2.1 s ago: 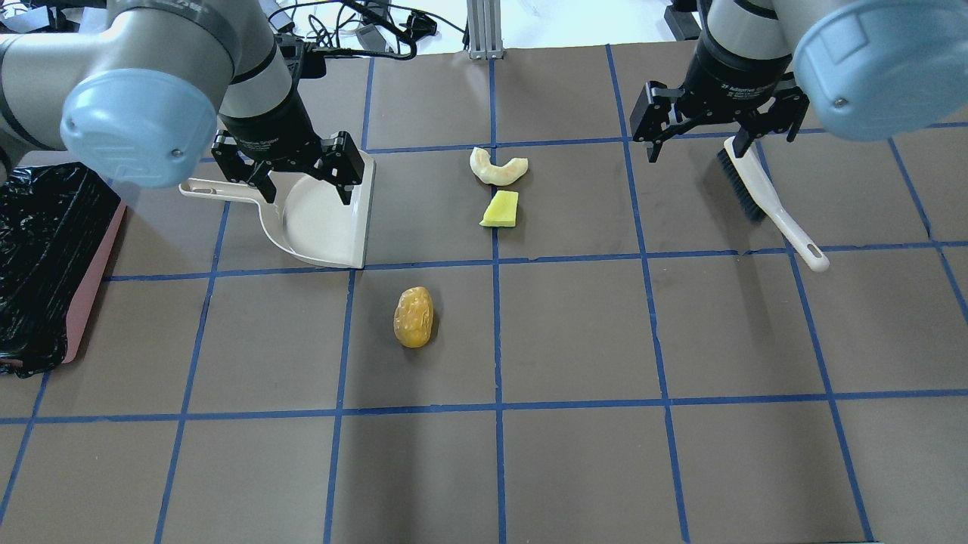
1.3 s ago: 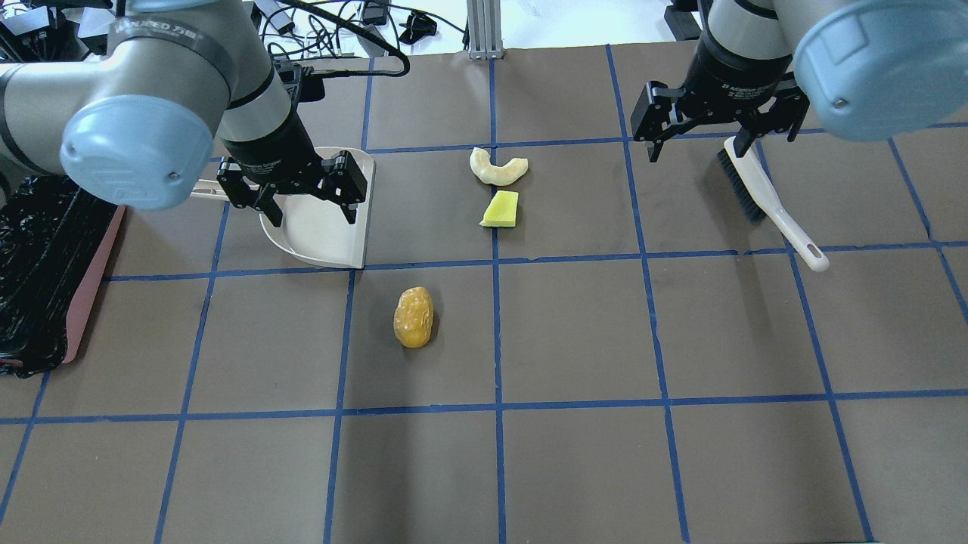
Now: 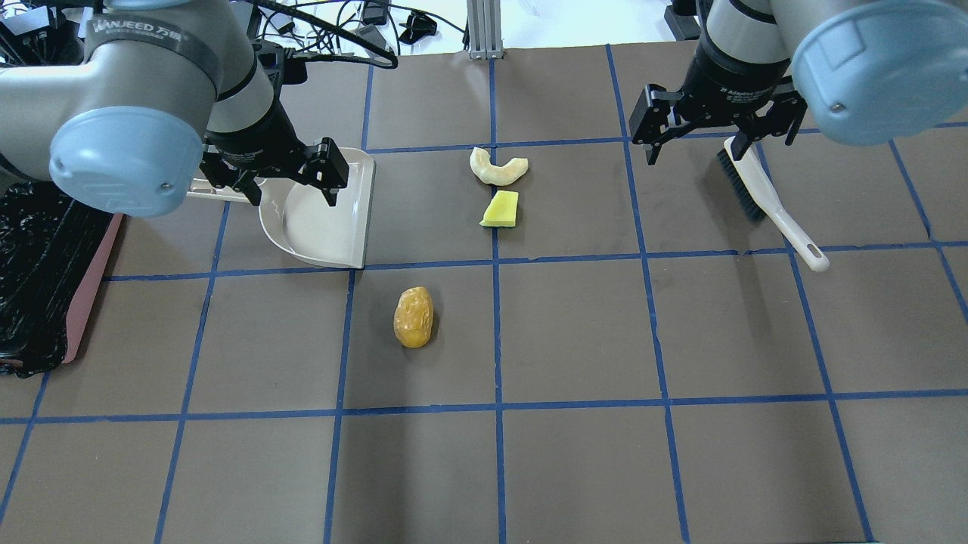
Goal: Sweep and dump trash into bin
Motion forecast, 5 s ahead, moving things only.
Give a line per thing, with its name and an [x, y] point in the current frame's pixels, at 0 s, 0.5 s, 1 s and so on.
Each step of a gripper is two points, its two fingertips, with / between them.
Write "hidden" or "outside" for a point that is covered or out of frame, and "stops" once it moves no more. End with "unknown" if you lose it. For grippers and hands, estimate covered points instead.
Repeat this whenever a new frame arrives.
white hand brush with black bristles: [765, 196] [765, 196] [765, 196] [765, 196] [765, 196] [765, 196] [765, 196] [765, 196] [766, 194] [769, 180] [749, 144]
robot's left gripper: [262, 201]/[331, 201] [174, 193]/[243, 180] [111, 222]/[171, 183] [70, 213]/[118, 161] [67, 233]/[84, 177] [110, 235]/[119, 182] [140, 204]/[165, 156] [164, 180]/[182, 135] [193, 167]/[199, 125] [201, 186]/[212, 145] [203, 207]/[217, 167]
robot's right gripper: [652, 159]/[730, 155] [689, 153]/[765, 144] [761, 168]/[827, 157] [778, 193]/[837, 180] [780, 242]/[837, 230] [776, 246]/[831, 233] [772, 253]/[822, 242] [782, 258]/[817, 250] [789, 256]/[806, 252] [795, 241]/[811, 237] [773, 204]/[790, 200]

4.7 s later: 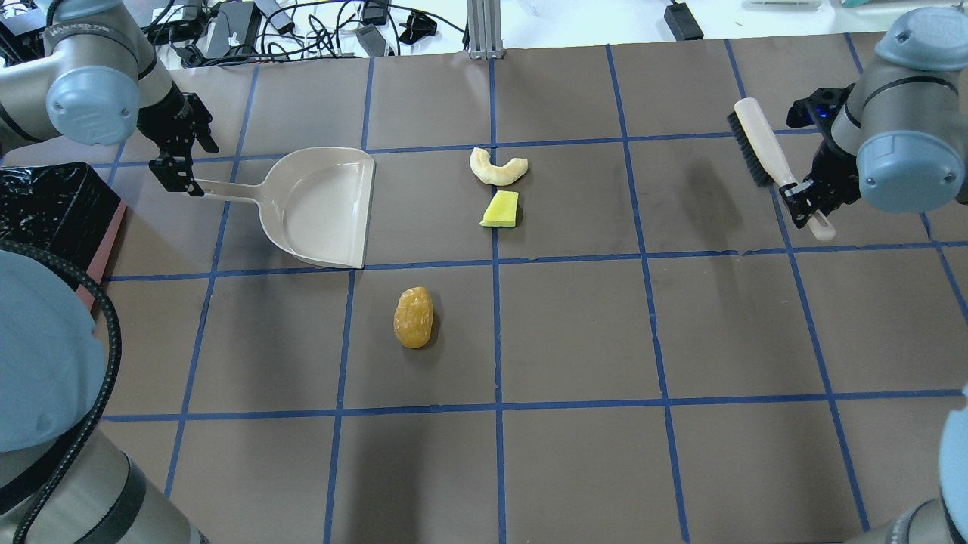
beige dustpan: [309, 206] [309, 206] [309, 205] [319, 186] [329, 168] [343, 153] [370, 161] [389, 162] [402, 159] [420, 164] [424, 174]
white hand brush with black bristles: [773, 160] [731, 136] [701, 136] [687, 145] [674, 153] [663, 159] [641, 175] [594, 199] [560, 214] [549, 204] [534, 201]
robot's left gripper: [200, 196]/[213, 155] [205, 211]/[218, 171] [207, 217]/[219, 180] [211, 207]/[216, 192] [220, 181]/[223, 165] [250, 152]/[253, 137] [274, 155]/[279, 141] [295, 157]/[299, 144] [309, 160]/[310, 147] [327, 161]/[327, 147] [333, 174]/[334, 160]
robot's right gripper: [797, 223]/[813, 219] [743, 197]/[760, 193] [715, 199]/[732, 196] [708, 210]/[725, 207] [681, 217]/[698, 215] [668, 220]/[685, 218] [647, 231]/[663, 231] [595, 256]/[612, 256] [561, 275]/[577, 274] [545, 260]/[561, 261] [536, 255]/[551, 257]

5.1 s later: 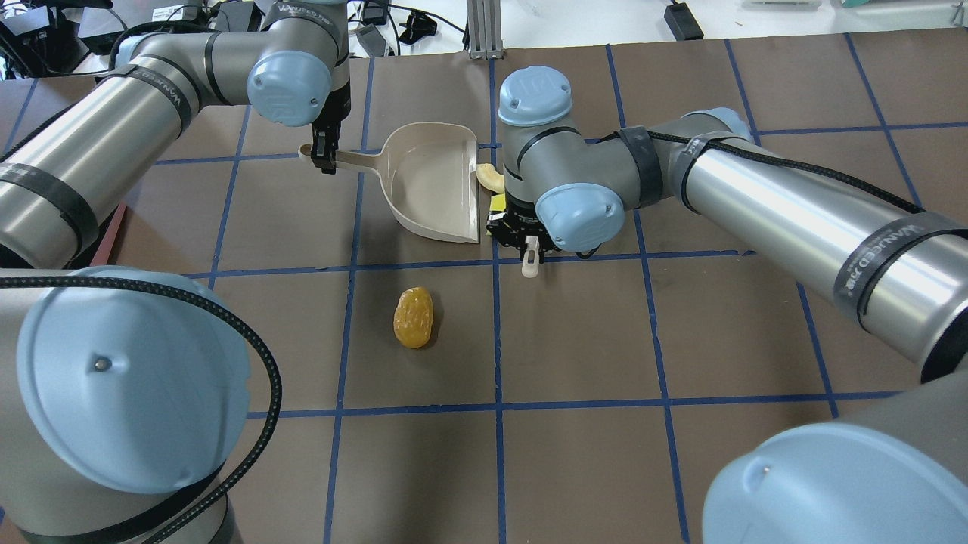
beige dustpan: [422, 178] [423, 182] [440, 188] [447, 186] [443, 177] [428, 169] [384, 165] [340, 162] [299, 227] [273, 262] [292, 279]
white hand brush with black bristles: [528, 202] [491, 209] [476, 211] [482, 209] [506, 203] [522, 213] [519, 261] [515, 308] [502, 323] [480, 316] [467, 322]
pale curved bread piece: [501, 177] [469, 185] hidden hidden hidden [439, 156] [394, 152] [351, 150] [310, 212] [281, 247] [300, 263]
yellow sponge piece: [502, 209] hidden hidden hidden hidden [452, 184] [405, 183] [360, 185] [316, 250] [291, 283] [313, 300]
robot's left gripper: [329, 174]/[331, 159] [331, 181]/[333, 167] [347, 192]/[349, 177] [365, 190]/[367, 175] [360, 187]/[361, 173] [351, 179]/[352, 165] [293, 166]/[294, 151] [241, 179]/[244, 163] [194, 236]/[200, 220] [163, 272]/[168, 254] [178, 282]/[182, 263]
robot's right gripper: [526, 258]/[541, 259] [484, 265]/[500, 267] [464, 266]/[479, 269] [473, 267]/[488, 269] [508, 263]/[526, 263] [522, 276]/[541, 275] [507, 321]/[526, 320] [503, 375]/[522, 376] [487, 389]/[505, 391] [468, 383]/[486, 385] [457, 389]/[475, 390]

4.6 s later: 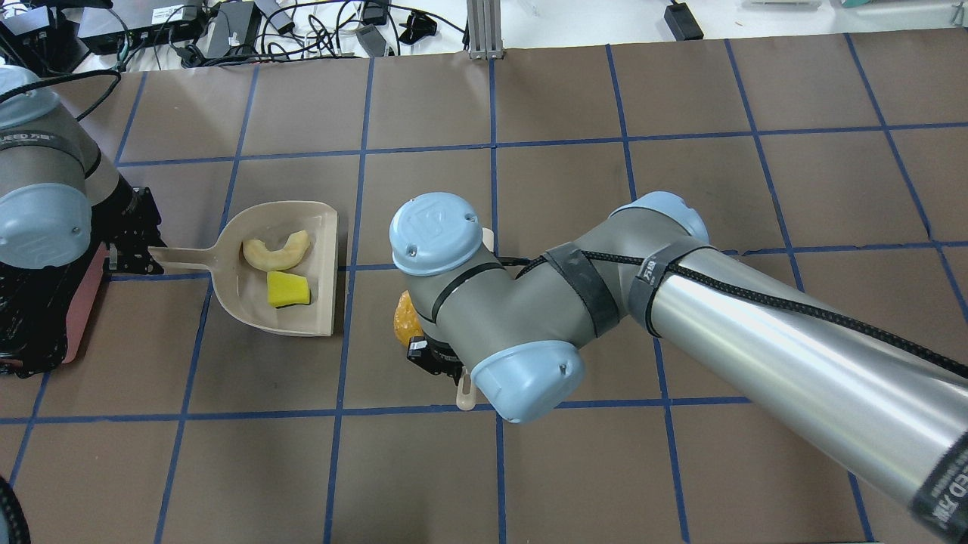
beige dustpan: [269, 267] [297, 281] [325, 295] [353, 296] [381, 295] [394, 283] [405, 269] [395, 254] [345, 236] [272, 215] [177, 202]
white hand brush with black bristles: [476, 314] [465, 324] [453, 333] [432, 326] [408, 315] [423, 301] [446, 286] [485, 263] [557, 222] [640, 177] [702, 148]
pale curved bread piece: [277, 252] [305, 265] [334, 278] hidden hidden hidden hidden hidden hidden [289, 194] [193, 179]
yellow sponge piece: [287, 289] [318, 302] [349, 316] hidden hidden hidden hidden [375, 265] [322, 248] [249, 229] [153, 218]
golden-brown toy potato: [414, 317] hidden hidden hidden hidden hidden hidden hidden hidden [285, 234] [189, 221]
robot's left gripper: [160, 273]/[165, 256] [188, 284]/[192, 266] [226, 303]/[229, 285] [242, 305]/[245, 287] [277, 303]/[280, 285] [301, 291]/[305, 274] [312, 282]/[315, 266] [309, 269]/[312, 253] [272, 255]/[276, 238] [164, 236]/[170, 219] [67, 228]/[74, 210]
robot's right gripper: [464, 382]/[481, 383] [457, 390]/[474, 392] [443, 398]/[460, 401] [400, 394]/[417, 396] [380, 382]/[397, 385] [411, 374]/[428, 376] [433, 359]/[451, 360] [469, 332]/[488, 332] [543, 293]/[563, 291] [642, 247]/[662, 248] [707, 212]/[726, 211]

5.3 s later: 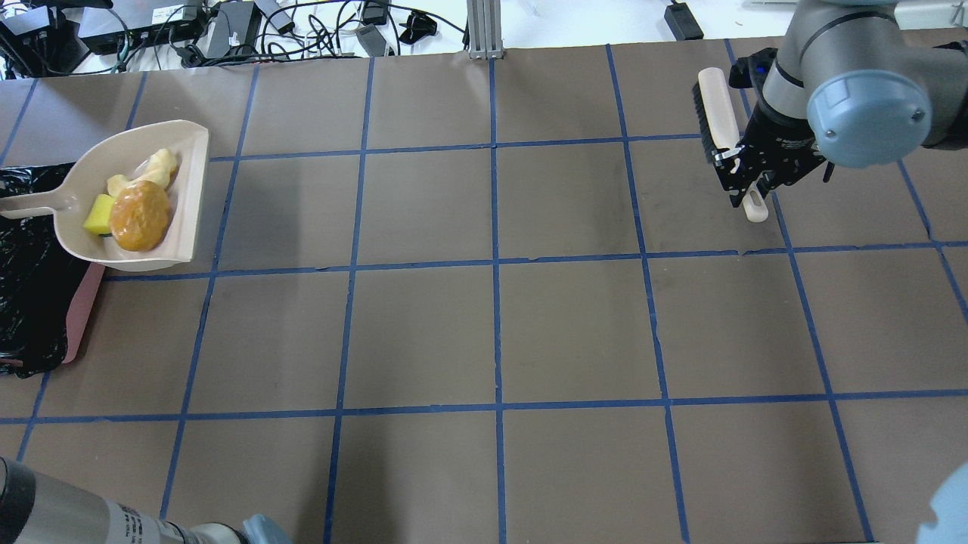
beige dustpan: [127, 198] [79, 200] [32, 203] [3, 212] [2, 198] hidden hidden hidden hidden hidden hidden
white hand brush with black bristles: [728, 136] [741, 153] [754, 170] [765, 191] [770, 193] stops
pale curved bread piece: [144, 175] [87, 175] [30, 174] hidden hidden hidden hidden hidden hidden [18, 266] [18, 266]
golden-brown toy potato: [139, 216] hidden hidden hidden hidden hidden [9, 280] hidden hidden hidden hidden
robot's left gripper: [8, 227]/[16, 209] outside outside outside outside outside outside outside outside outside outside
robot's right gripper: [735, 203]/[753, 202] [760, 210]/[778, 208] [772, 224]/[789, 223] [775, 251]/[792, 250] [784, 252]/[801, 251] [783, 253]/[799, 251] [781, 253]/[798, 251] [777, 251]/[802, 249] [771, 250]/[810, 247] [773, 231]/[820, 227] [772, 188]/[837, 185]

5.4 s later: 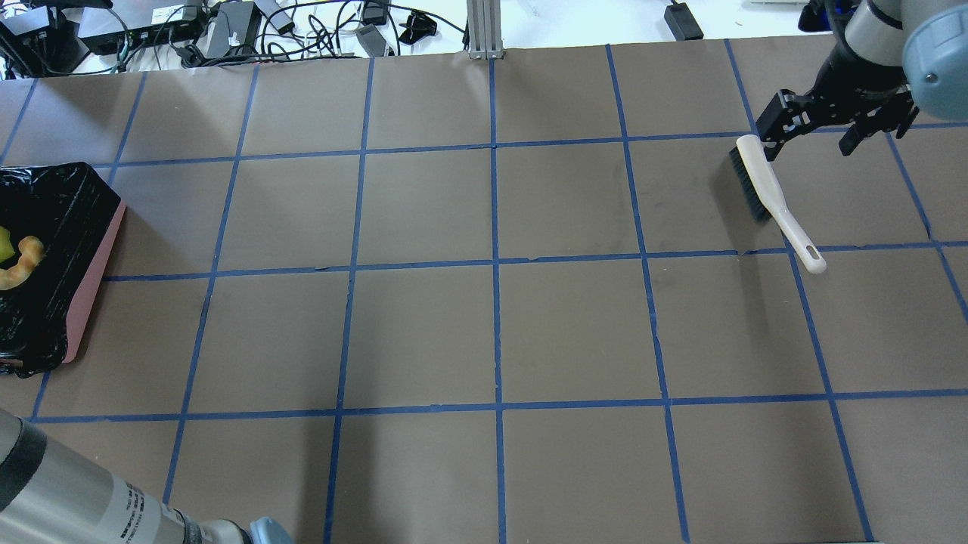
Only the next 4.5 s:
beige dustpan: hidden hidden hidden [83, 91] [145, 100] [215, 115] [266, 142] [286, 161] [295, 172] [303, 182]
robot's left gripper: outside outside outside outside [27, 119]/[30, 101] [112, 124]/[115, 108] [165, 145]/[170, 130] [201, 162]/[207, 148] [211, 172]/[216, 158] [212, 180]/[217, 166]
robot's right gripper: [769, 156]/[838, 151] [719, 156]/[791, 149] [670, 164]/[744, 158] [660, 178]/[734, 172] stops

